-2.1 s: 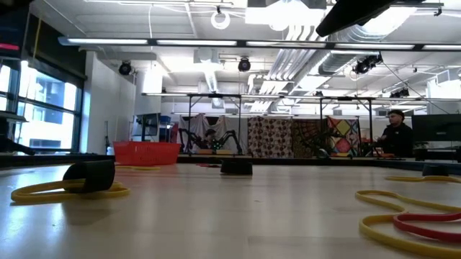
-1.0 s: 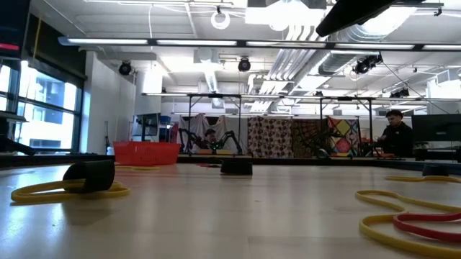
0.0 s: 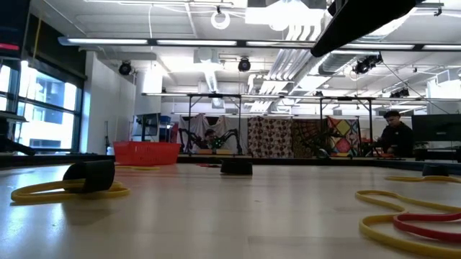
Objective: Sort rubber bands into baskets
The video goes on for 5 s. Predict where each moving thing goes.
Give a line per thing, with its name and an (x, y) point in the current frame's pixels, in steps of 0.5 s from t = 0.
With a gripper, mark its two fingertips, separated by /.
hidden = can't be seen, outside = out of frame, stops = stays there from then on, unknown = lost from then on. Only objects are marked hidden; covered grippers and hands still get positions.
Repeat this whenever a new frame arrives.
red rubber band: (431, 227) (431, 227) (431, 227) (431, 227) (431, 227) (431, 227) (430, 227) (430, 227) (429, 227) (407, 199) (384, 171)
robot's left gripper: outside outside outside outside (46, 18)/outside (54, 25)/(23, 3) (46, 24)/(14, 1) (49, 25)/(17, 2) (56, 26)/(27, 5) (70, 29)/(46, 11) (113, 50)/(102, 36)
robot's right gripper: (313, 58)/(313, 58) (319, 61)/(319, 61) (319, 62)/(319, 62) (311, 67)/(311, 67) (397, 63)/(397, 63) outside outside outside outside (460, 159)/(460, 159) (377, 125)/(377, 125)

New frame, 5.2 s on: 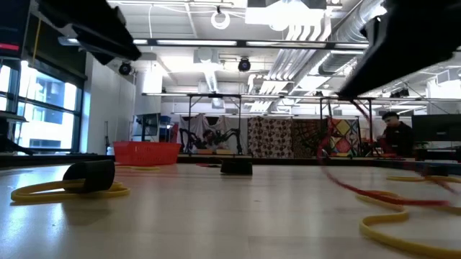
red rubber band: (375, 160) (314, 140) (291, 132) (289, 132) (288, 132) (283, 129) (255, 104) (200, 78) (152, 97) (145, 117) hidden
robot's left gripper: (138, 57)/(130, 46) (193, 51)/(191, 41) (232, 80)/(234, 69) (271, 94)/(280, 83) (281, 82)/(285, 77) (281, 79)/(281, 79) (252, 56)/(252, 56) (189, 33)/(189, 33) (153, 61)/(153, 61) (146, 91)/(146, 91) (148, 105)/(148, 105)
robot's right gripper: (340, 100)/(340, 100) (294, 77)/(294, 77) (286, 80)/(286, 80) (285, 79)/(285, 79) (284, 76)/(284, 76) (283, 76)/(284, 75) (286, 75)/(288, 73) (289, 79)/(289, 79) (284, 81)/(284, 81) stops

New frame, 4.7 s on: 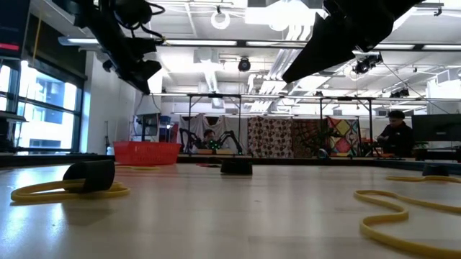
robot's left gripper: (149, 93)/(149, 93) (148, 118)/(148, 118) (151, 134)/(151, 134) (150, 133)/(152, 135) (149, 128)/(152, 129) (177, 97)/(177, 97) (198, 78)/(198, 78) (197, 54)/(197, 54) (187, 41)/(187, 41) stops
robot's right gripper: (284, 81)/(284, 81) (283, 81)/(283, 81) (280, 84)/(280, 84) (277, 88)/(277, 88) (277, 89)/(277, 89) (278, 89)/(278, 89) (277, 90)/(277, 90) (268, 92)/(268, 92) (257, 103)/(257, 103) (243, 142)/(247, 140) (231, 166)/(235, 163)

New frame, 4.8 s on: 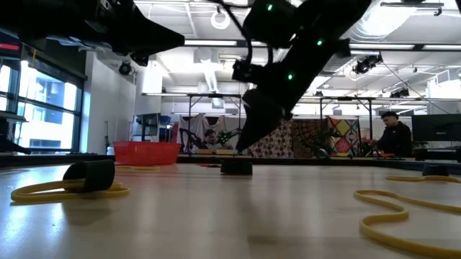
wide black rubber band: (236, 168) (236, 168) (251, 132) (370, 71) hidden hidden hidden hidden hidden hidden hidden
robot's right gripper: (238, 149)/(244, 146) (230, 174)/(233, 172) (240, 138)/(240, 138) (344, 58)/(344, 58) outside outside outside outside outside (410, 41)/(397, 64) (367, 150)/(362, 153)

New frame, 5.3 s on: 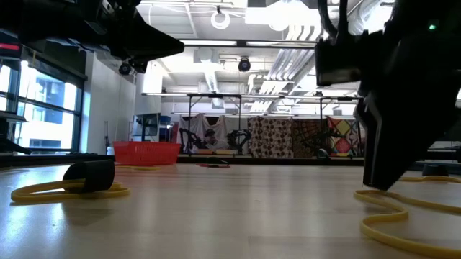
yellow rubber band: (408, 222) (409, 222) (346, 164) (299, 139) (289, 129) (283, 126) (270, 125) (242, 116) (140, 50) hidden hidden
robot's left gripper: (184, 47)/(184, 47) (184, 47)/(184, 47) (186, 54)/(186, 53) (234, 58)/(235, 49) (268, 68)/(271, 58) (266, 77)/(270, 67) (269, 69)/(269, 68) (255, 68)/(255, 68) outside outside outside
robot's right gripper: (371, 190)/(366, 187) (370, 195)/(369, 194) (315, 111)/(315, 111) (278, 76)/(278, 76) (271, 63)/(271, 63) (269, 60)/(269, 60) (269, 62)/(270, 62) (275, 70)/(278, 71) (281, 76)/(282, 77) stops

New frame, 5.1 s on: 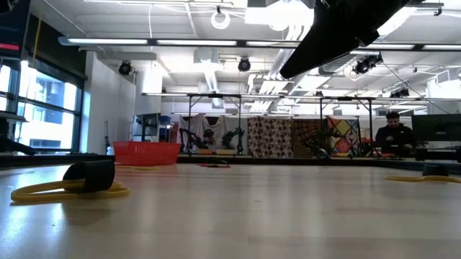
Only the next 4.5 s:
robot's left gripper: outside outside outside outside outside outside outside outside (84, 94)/(84, 93) (190, 97)/(190, 97)

